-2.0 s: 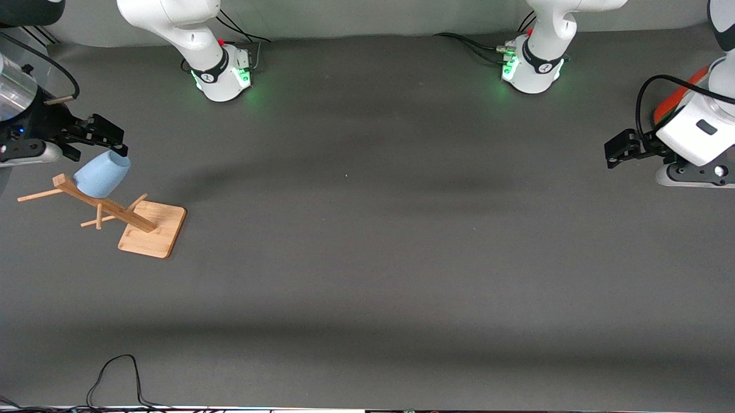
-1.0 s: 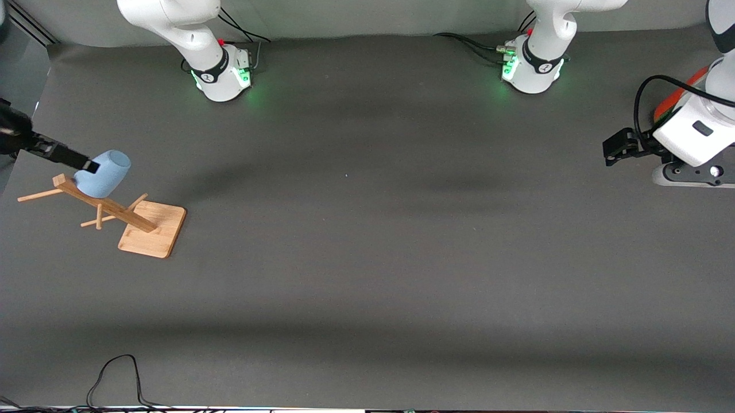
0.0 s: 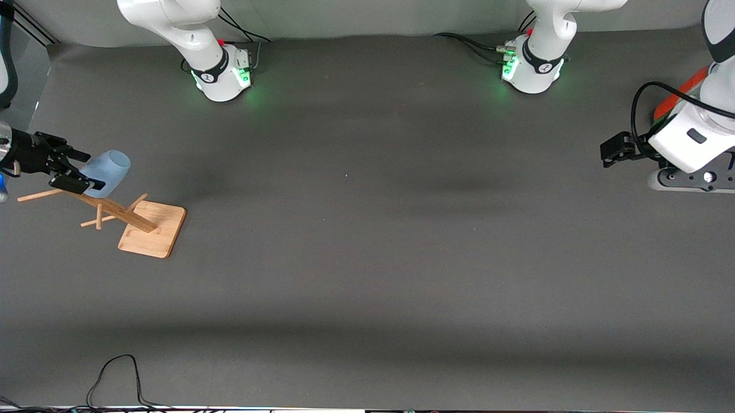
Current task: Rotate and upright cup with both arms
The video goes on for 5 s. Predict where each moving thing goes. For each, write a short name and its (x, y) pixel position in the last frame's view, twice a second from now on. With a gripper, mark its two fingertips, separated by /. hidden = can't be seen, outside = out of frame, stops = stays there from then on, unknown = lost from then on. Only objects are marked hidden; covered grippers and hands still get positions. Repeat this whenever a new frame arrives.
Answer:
light blue cup: (103, 173) (105, 176) (107, 177) (117, 166) (180, 164) (274, 170) (334, 185) (352, 195) (343, 203) stops
robot's left gripper: (607, 163)/(658, 164) (606, 163)/(657, 164) (606, 163)/(657, 164) (606, 163)/(658, 164) (607, 163)/(659, 164) (607, 163)/(658, 164) (601, 168)/(651, 170) (596, 173)/(645, 175) (587, 176)/(635, 178) (523, 174)/(569, 175) (417, 192)/(455, 183)
robot's right gripper: (89, 159)/(103, 185) (103, 168)/(115, 193) (107, 169)/(118, 191) (111, 156)/(120, 179) (177, 155)/(187, 181) (280, 161)/(289, 188) (334, 174)/(342, 198) (353, 180)/(359, 205) (331, 182)/(344, 210) (227, 196)/(252, 219) (122, 182)/(156, 196)

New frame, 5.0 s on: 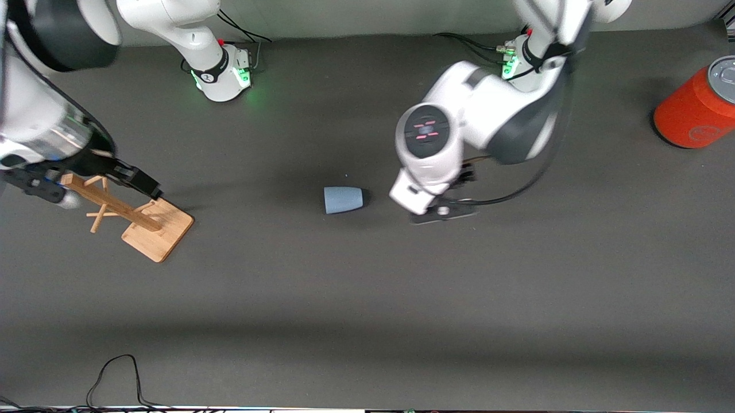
light blue cup: (342, 200) (342, 197) (342, 193) (342, 193) (346, 200) (346, 211) (359, 231) (401, 243) (413, 234) (403, 218) (397, 218)
robot's left gripper: (417, 192)/(455, 183) (339, 196)/(370, 183) (320, 188)/(348, 175) (320, 187)/(347, 175) (333, 187)/(348, 182) (348, 191)/(350, 190) (363, 203)/(365, 202) (405, 221)/(407, 220) (421, 215)/(423, 214) (412, 201)/(414, 200) (404, 202)/(406, 201)
robot's right gripper: (122, 182)/(156, 196) (87, 181)/(126, 184) (81, 176)/(121, 177) (80, 175)/(120, 177) (79, 174)/(119, 176) (79, 173)/(119, 175) (83, 171)/(123, 173) (92, 167)/(132, 170) (109, 162)/(149, 166) stops

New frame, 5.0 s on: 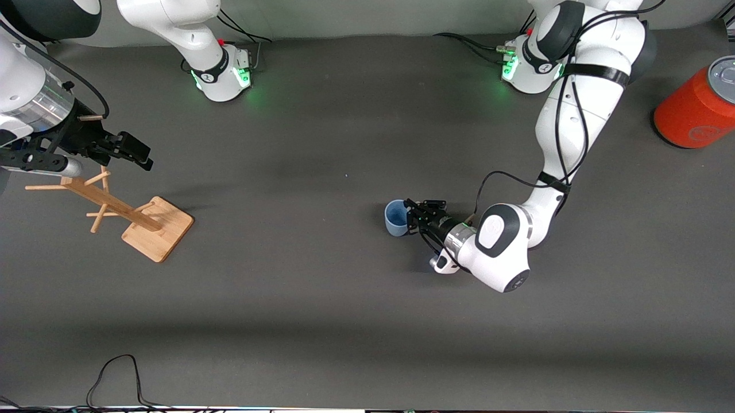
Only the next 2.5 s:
robot's left gripper: (404, 202)/(406, 201) (397, 212)/(413, 201) (423, 219)/(454, 206) (493, 221)/(535, 214) (573, 195)/(620, 194) (609, 171)/(658, 168)
robot's right gripper: (110, 163)/(149, 167) (108, 163)/(147, 167) (93, 162)/(135, 164) (94, 168)/(136, 168) stops

